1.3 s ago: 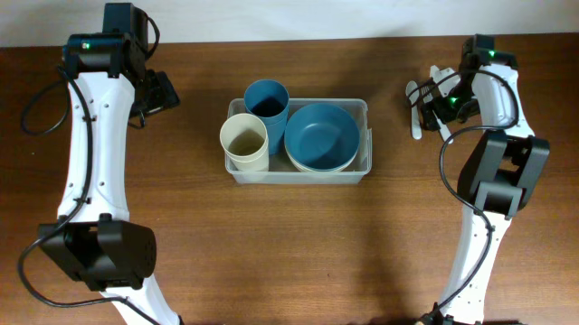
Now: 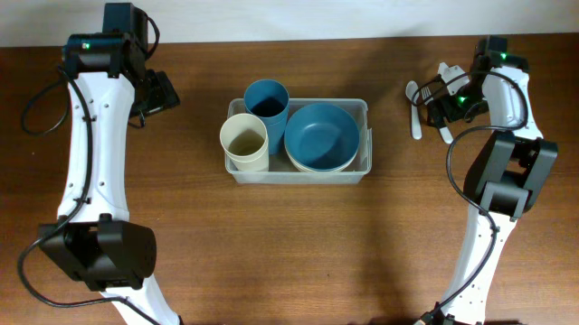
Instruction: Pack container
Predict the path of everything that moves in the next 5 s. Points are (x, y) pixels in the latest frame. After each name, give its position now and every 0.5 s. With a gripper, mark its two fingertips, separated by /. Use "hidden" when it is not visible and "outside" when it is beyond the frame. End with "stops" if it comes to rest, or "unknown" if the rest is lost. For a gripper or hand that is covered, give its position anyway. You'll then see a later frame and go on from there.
white plastic fork: (437, 115) (437, 115) (437, 115) (437, 115) (440, 115) (442, 109) (406, 91) (364, 86) (351, 90) (355, 98) (368, 120)
robot's right gripper: (429, 123)/(460, 111) (426, 123)/(451, 112) (426, 120)/(443, 113) (432, 117)/(438, 114) (435, 116)/(436, 115) (439, 110)/(439, 109) (426, 80)/(426, 80) (356, 87)/(356, 87) (348, 88)/(348, 88) (351, 100)/(351, 100) (366, 118)/(366, 118)

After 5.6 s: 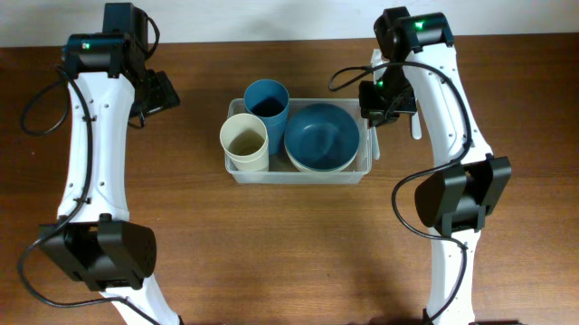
white plastic fork: (372, 127) (370, 129) (365, 134) (361, 139) (358, 143) stops
robot's right gripper: (371, 125)/(371, 125) (369, 127)/(369, 127) (362, 128)/(363, 128) (356, 126)/(362, 126) (389, 88)/(430, 94) (411, 84)/(451, 86) (403, 89)/(441, 86) (397, 102)/(431, 98) (395, 109)/(428, 104) (395, 110)/(427, 106) (405, 109)/(416, 108)

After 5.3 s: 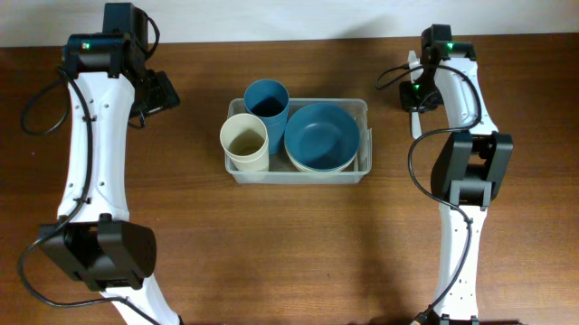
white plastic spoon: (414, 109) (415, 111) (422, 93) (374, 81) (364, 94) (360, 109) (357, 123) (357, 131) (358, 136) stops
robot's right gripper: (410, 109)/(413, 109) (412, 110)/(413, 110) (415, 89)/(416, 89) (368, 80)/(368, 80) (359, 90)/(359, 90) (352, 119)/(352, 119) (355, 121)/(355, 121) (355, 132)/(355, 132) (357, 129)/(358, 129) (357, 128)/(363, 130) (361, 121)/(370, 124)

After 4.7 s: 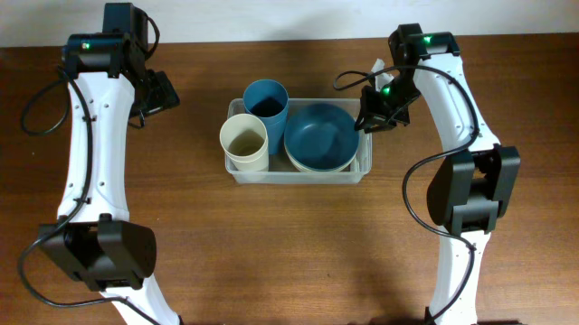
robot's right gripper: (356, 128)/(363, 129) (378, 96)/(401, 103) (429, 91)/(471, 103) (424, 155)/(469, 165) (407, 178)/(456, 177) (400, 189)/(450, 185) (403, 177)/(454, 171) (419, 185)/(476, 166) (395, 189)/(447, 167) (387, 207)/(435, 187) (394, 203)/(443, 187)

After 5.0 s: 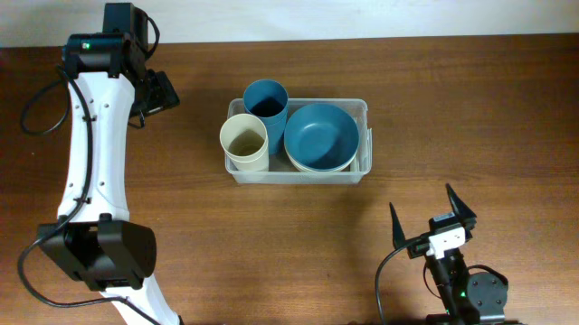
robot's left gripper: (114, 124)/(161, 105) (114, 124)/(161, 105) (114, 124)/(161, 105) (114, 124)/(161, 105) (114, 124)/(161, 105) (114, 125)/(161, 106) (119, 107)/(164, 87) (146, 86)/(197, 83) (134, 142)/(186, 141) (125, 178)/(178, 174) (123, 192)/(178, 187)

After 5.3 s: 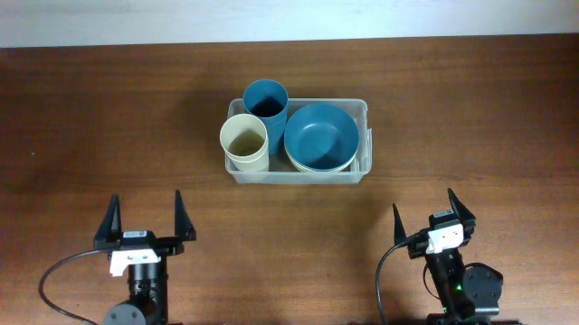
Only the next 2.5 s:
robot's left gripper: (117, 194)/(174, 190) (129, 199)/(182, 195) (140, 208)/(190, 205) stops

